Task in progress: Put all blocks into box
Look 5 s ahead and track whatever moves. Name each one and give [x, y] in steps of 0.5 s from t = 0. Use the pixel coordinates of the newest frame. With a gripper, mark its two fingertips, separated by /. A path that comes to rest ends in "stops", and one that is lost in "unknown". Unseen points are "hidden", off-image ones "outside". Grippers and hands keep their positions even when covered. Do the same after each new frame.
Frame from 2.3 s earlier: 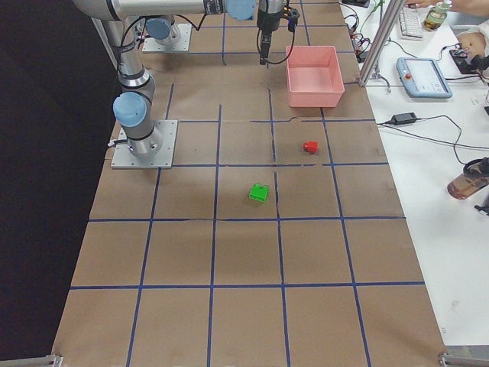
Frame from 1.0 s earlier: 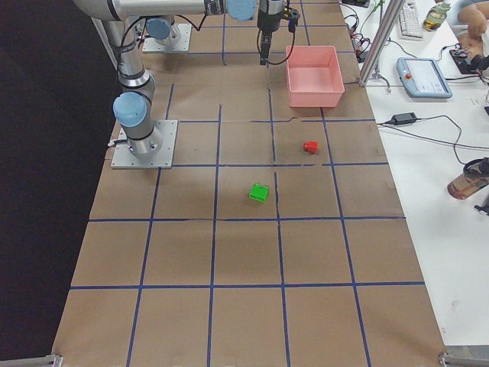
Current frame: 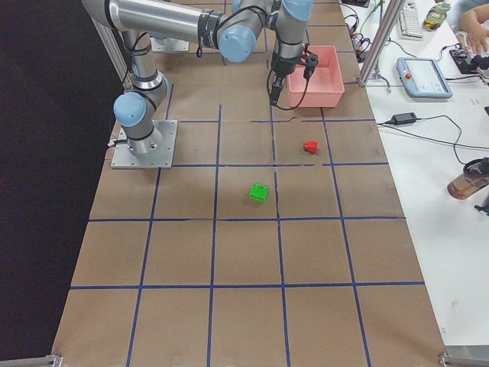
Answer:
green block: [259, 193] [259, 193] [259, 193] [259, 193] [259, 193] [260, 192] [265, 187] [270, 181] [284, 152] [301, 114] [309, 100]
blue block: hidden hidden hidden [244, 15] [244, 15] [244, 15] [244, 15] [244, 15] [249, 11] [256, 6] [274, 10]
right gripper: [273, 106]/[273, 100] [269, 136]/[270, 130] [265, 166]/[267, 160] [261, 191]/[264, 184] [259, 196]/[262, 187] [258, 200]/[261, 190] [263, 194]/[266, 184] [269, 188]/[271, 179] [283, 158]/[285, 150] [301, 119]/[302, 111] [310, 104]/[310, 97]
left gripper: outside outside outside outside outside [244, 14]/[244, 9] [243, 14]/[244, 10] [243, 15]/[244, 11] [248, 12]/[249, 7] [256, 6]/[256, 3] [273, 10]/[274, 6]

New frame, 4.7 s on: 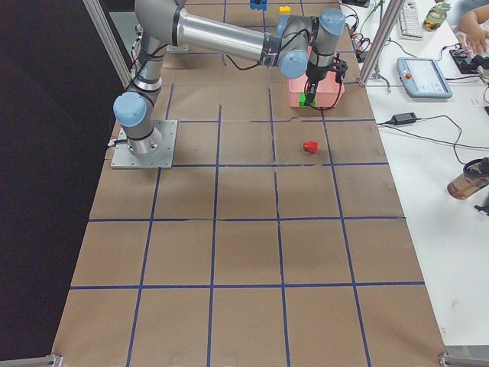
green block: [307, 100] [311, 99] [313, 99] [314, 100] [314, 101] [310, 98] [306, 95] [302, 92] [302, 92] [302, 92] hidden
blue block: [258, 5] [282, 14] [300, 21] hidden hidden hidden hidden [305, 66] hidden hidden hidden
yellow block: [285, 11] [285, 11] [285, 11] [285, 11] [285, 11] [285, 11] [285, 11] [285, 11] [286, 10] [286, 9] [297, 12]
right gripper: [308, 105]/[308, 97] [312, 104]/[312, 97] [315, 104]/[315, 97] [316, 106]/[316, 98] [317, 105]/[316, 98] [314, 96]/[314, 89] [312, 86]/[312, 80] [310, 78]/[310, 72] [316, 89]/[316, 83] [323, 100]/[323, 94] [312, 135]/[312, 129]
left gripper: [258, 5]/[258, 1] [282, 13]/[282, 10] [300, 22]/[301, 18] [303, 30]/[304, 26] [304, 35]/[305, 31] [298, 27]/[298, 22] [292, 19]/[292, 14] [286, 11]/[287, 6] [286, 11]/[287, 7] [286, 12]/[287, 7] [296, 16]/[297, 10]

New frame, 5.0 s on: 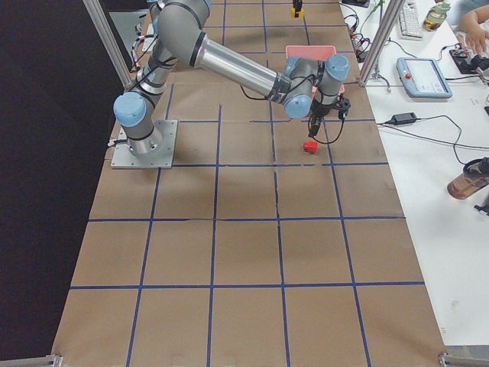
red block: [310, 147] [310, 147] [310, 147] [312, 145] [315, 139] [325, 115] [324, 90] [314, 72] [309, 72] [307, 77] [305, 83]
yellow block: [297, 12] [302, 29] [307, 46] [304, 63] [302, 77] stops
right gripper: [311, 137]/[311, 131] [310, 143]/[311, 137] [309, 150]/[310, 143] [310, 149]/[311, 142] [313, 143]/[314, 136] [322, 119]/[324, 112] [322, 93]/[323, 87] [311, 76]/[313, 70] [307, 75]/[309, 68] [303, 75]/[304, 68] [298, 74]/[299, 69]
left gripper: [296, 16]/[298, 10] [304, 32]/[300, 26] [311, 48]/[302, 43] [305, 38]/[295, 31] [299, 28]/[290, 20] outside outside outside outside outside outside

